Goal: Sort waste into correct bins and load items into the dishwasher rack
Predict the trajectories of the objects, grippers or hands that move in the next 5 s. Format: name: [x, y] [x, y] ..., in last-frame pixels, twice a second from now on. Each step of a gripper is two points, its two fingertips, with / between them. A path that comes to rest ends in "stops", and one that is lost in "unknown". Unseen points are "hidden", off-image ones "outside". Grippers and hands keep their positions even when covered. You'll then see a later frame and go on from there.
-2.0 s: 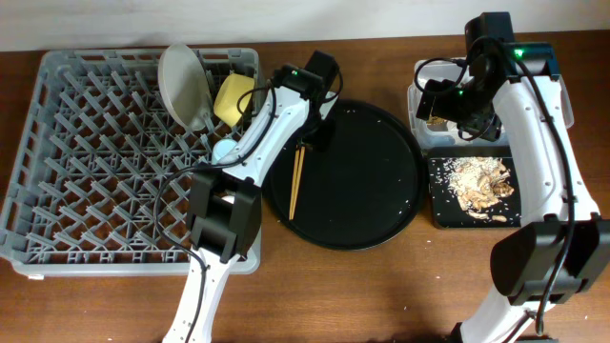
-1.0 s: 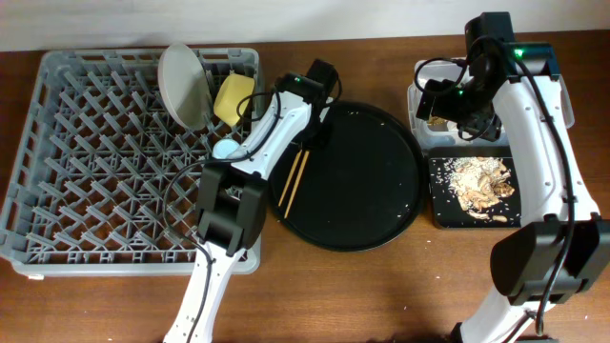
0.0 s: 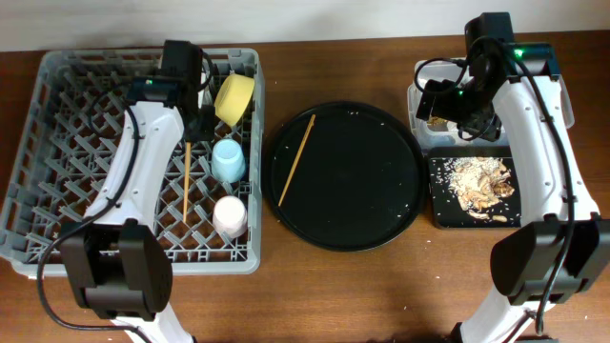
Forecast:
wooden chopstick: [187, 175] hidden [195, 174] [195, 174] [195, 174] [193, 172] [185, 166] [189, 167] [202, 174] stops
wooden chopstick: [296, 160] [296, 160] [296, 160] [296, 154] [296, 145] [276, 144] [226, 157] [196, 165] stops
robot's left gripper: [190, 131]/[190, 131] [253, 111]/[275, 118] [293, 143]/[316, 149] [302, 154]/[306, 155] [303, 157]/[303, 157] [271, 91]/[271, 91] [181, 119]/[181, 119] [178, 142]/[198, 144] [173, 60]/[207, 62] [154, 52]/[213, 55] [154, 52]/[213, 55]
robot's right gripper: [422, 116]/[468, 131] [422, 116]/[468, 131] [422, 116]/[468, 132] [422, 116]/[468, 131] [422, 116]/[468, 131] [422, 116]/[468, 131] [422, 116]/[468, 132] [422, 116]/[468, 132] [422, 116]/[468, 131] [418, 117]/[464, 131] [405, 69]/[464, 70]

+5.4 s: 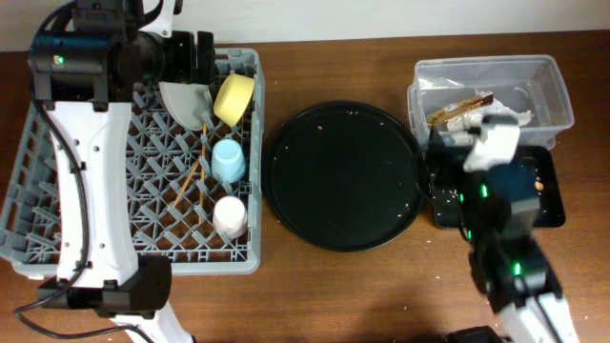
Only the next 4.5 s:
robot's left gripper: [155, 52]/[213, 56] [155, 52]/[213, 56] [155, 52]/[213, 56] [155, 52]/[213, 56] [151, 49]/[209, 53] [127, 165]/[185, 163] [135, 216]/[191, 212] [142, 220]/[196, 218] stops
robot's right gripper: [434, 131]/[489, 134] [441, 197]/[491, 200] [432, 206]/[481, 207] stops

